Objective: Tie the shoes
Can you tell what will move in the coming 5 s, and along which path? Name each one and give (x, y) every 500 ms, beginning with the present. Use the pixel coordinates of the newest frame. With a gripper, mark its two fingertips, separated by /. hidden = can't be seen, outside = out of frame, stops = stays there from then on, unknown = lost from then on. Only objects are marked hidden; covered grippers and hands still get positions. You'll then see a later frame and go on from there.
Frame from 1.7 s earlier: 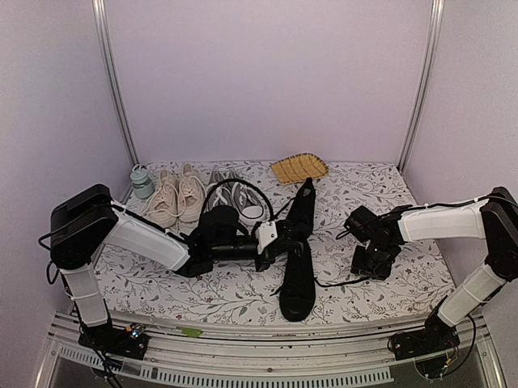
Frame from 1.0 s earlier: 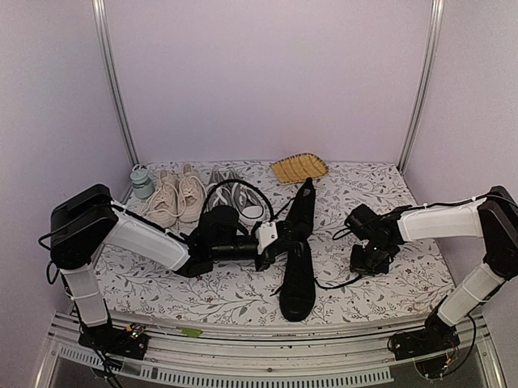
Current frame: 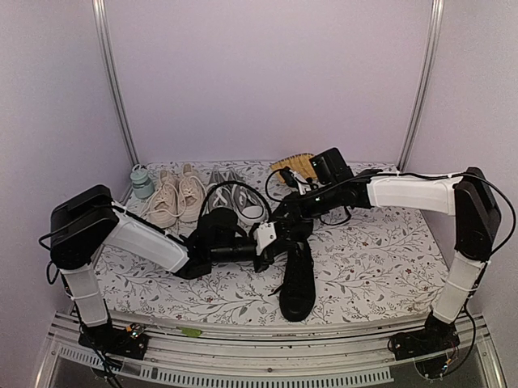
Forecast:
black shoelace: (297, 259) (297, 260) (297, 261) (297, 262) (297, 263) (296, 264) (296, 265) (296, 265) (299, 265) (303, 267) (302, 269)
robot's left gripper: (295, 246)/(295, 246) (295, 244)/(295, 244) (295, 244)/(295, 244) (297, 243)/(297, 243) (288, 233)/(293, 257) (280, 240)/(282, 257) (278, 258)/(278, 258) (280, 268)/(280, 268) (312, 288)/(312, 288) (331, 274)/(329, 290) (336, 268)/(332, 288)
robot's right gripper: (273, 217)/(280, 217) (295, 217)/(302, 215) (295, 252)/(300, 244) (294, 250)/(296, 247) (298, 247)/(298, 247) stops

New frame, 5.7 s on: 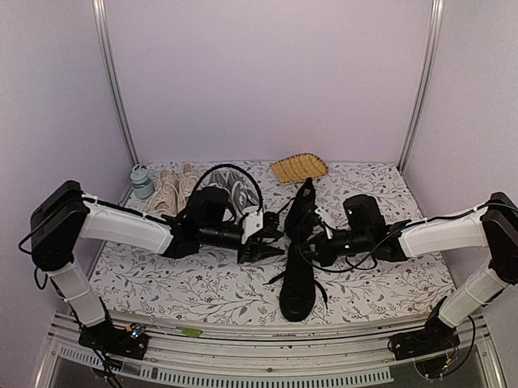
robot's left gripper: (283, 237)/(283, 253) (294, 249)/(294, 262) (295, 261)/(293, 276) (298, 255)/(299, 264) (299, 258)/(299, 258) (298, 265)/(298, 265) (297, 266)/(297, 266) (297, 266)/(297, 266) (297, 265)/(297, 265) (300, 259)/(300, 265) (303, 256)/(304, 262)
robot's right gripper: (298, 251)/(298, 251) (296, 251)/(296, 251) (295, 251)/(295, 251) (295, 251)/(295, 251) (295, 253)/(296, 251) (309, 235)/(316, 229) (310, 258)/(313, 256) (308, 262)/(310, 262) (306, 260)/(307, 260) stops

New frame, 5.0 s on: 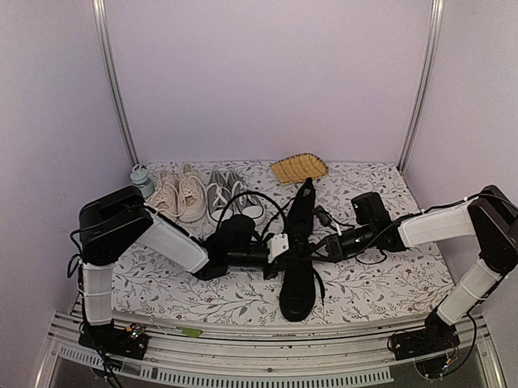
robot's left gripper: (303, 256)/(304, 262) (297, 254)/(299, 269) (308, 249)/(310, 267) (310, 243)/(312, 260) (309, 254)/(309, 259) (302, 255)/(302, 255) (299, 253)/(299, 253) (297, 250)/(297, 250) (297, 250)/(297, 250) (297, 251)/(297, 251) (295, 246)/(297, 250)

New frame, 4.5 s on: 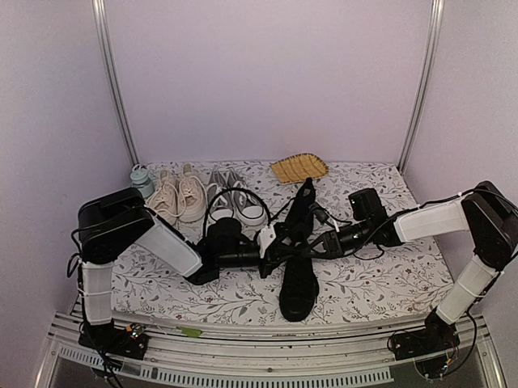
robot's left gripper: (297, 251)/(297, 251) (296, 247)/(297, 251) (293, 236)/(298, 253) (297, 232)/(301, 259) (300, 235)/(303, 251) (306, 240)/(307, 248) (296, 243)/(296, 243) (273, 234)/(281, 250) (283, 221)/(285, 254) (295, 244)/(290, 272) (297, 249)/(296, 261)

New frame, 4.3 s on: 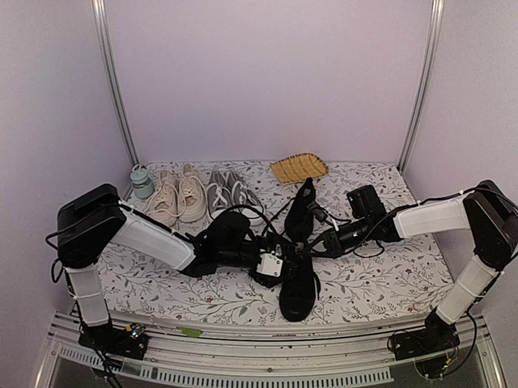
robot's left gripper: (296, 245)/(289, 277) (297, 249)/(295, 262) (299, 247)/(298, 259) (301, 241)/(301, 252) (297, 243)/(298, 256) (298, 246)/(298, 252) (298, 249)/(298, 249) (297, 245)/(297, 252) stops

